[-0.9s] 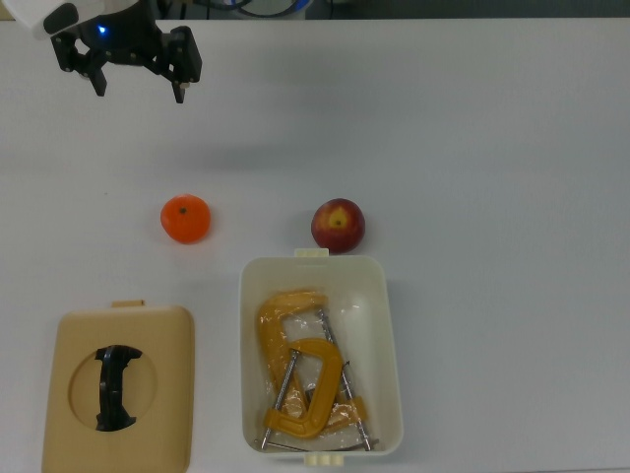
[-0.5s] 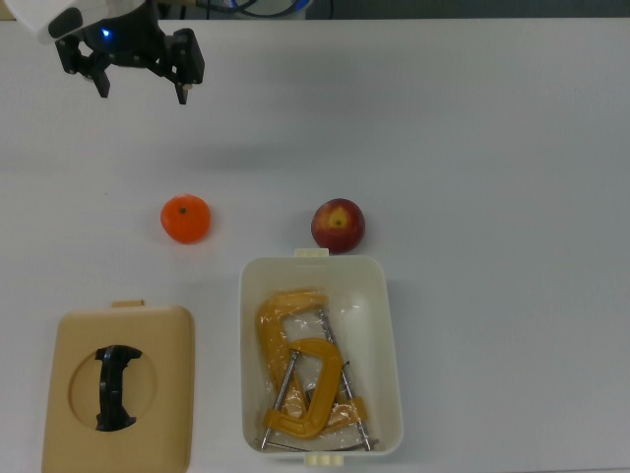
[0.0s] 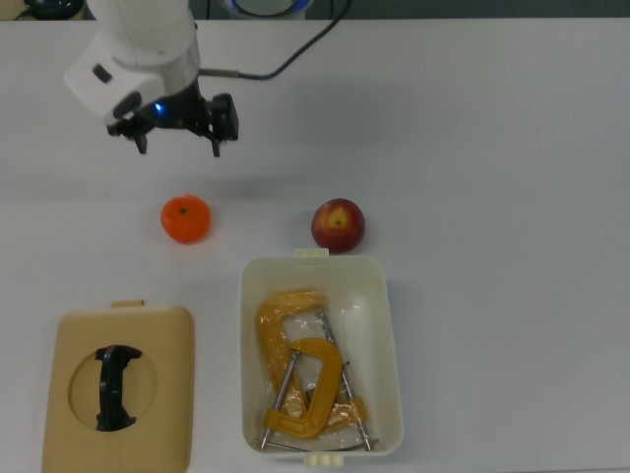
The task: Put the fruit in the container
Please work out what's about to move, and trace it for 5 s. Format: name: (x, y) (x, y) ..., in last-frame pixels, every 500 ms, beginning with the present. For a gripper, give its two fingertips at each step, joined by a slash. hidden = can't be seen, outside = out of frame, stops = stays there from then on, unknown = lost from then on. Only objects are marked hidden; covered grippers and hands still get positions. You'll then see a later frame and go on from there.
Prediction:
orange: (186, 219) (186, 219) (186, 219) (186, 219) (186, 219) (177, 213) (164, 203) (244, 268) (333, 336) (355, 359) (355, 359)
gripper: (148, 150)/(215, 152) (180, 209)/(242, 211) (186, 224)/(244, 229) (169, 222)/(228, 228) (158, 214)/(216, 220) (164, 214)/(211, 218) (130, 187)/(183, 196) (220, 263)/(271, 281) (291, 265)/(354, 293) (278, 188)/(344, 201) (307, 204)/(364, 209)

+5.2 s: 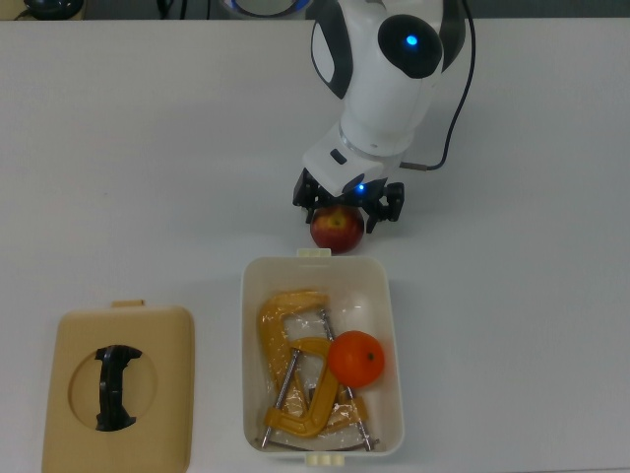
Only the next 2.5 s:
red apple: (337, 226) (345, 229) (337, 209) (314, 259) (278, 320) (278, 320)
gripper: (314, 219)/(369, 228) (323, 227)/(373, 237) (307, 202)/(369, 216) (287, 246)/(342, 271) (284, 250)/(346, 279) (254, 165)/(323, 174)

